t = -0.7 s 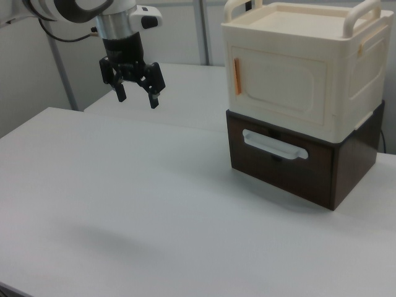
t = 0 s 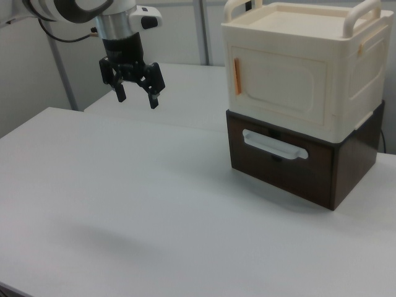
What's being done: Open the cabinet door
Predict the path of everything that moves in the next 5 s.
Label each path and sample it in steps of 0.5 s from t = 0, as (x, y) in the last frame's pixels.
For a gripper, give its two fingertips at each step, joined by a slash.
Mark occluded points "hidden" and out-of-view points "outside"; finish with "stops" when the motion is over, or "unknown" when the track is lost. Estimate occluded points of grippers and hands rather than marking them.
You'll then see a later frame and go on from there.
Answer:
gripper: (155, 107)/(125, 101) (161, 104)/(131, 98) (185, 87)/(156, 85) (208, 66)/(181, 66) (216, 61)/(198, 59) (227, 62)/(208, 59) (235, 68)/(221, 65) (241, 69)/(228, 66) (241, 68)/(234, 67) (239, 68)/(235, 67) (233, 72)/(229, 72)

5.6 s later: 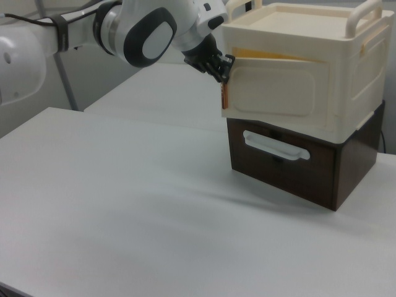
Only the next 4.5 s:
cream cabinet door with copper handle: (275, 90) (275, 99) (279, 107) (288, 116) stops
gripper: (227, 81)/(223, 80) (229, 110)/(219, 107) (266, 138)/(230, 127) (291, 154)/(249, 142) (266, 137)/(222, 127) (195, 93)/(160, 87) (155, 94)/(125, 87) (151, 103)/(122, 97) (153, 104)/(124, 98) (145, 105)/(115, 101)

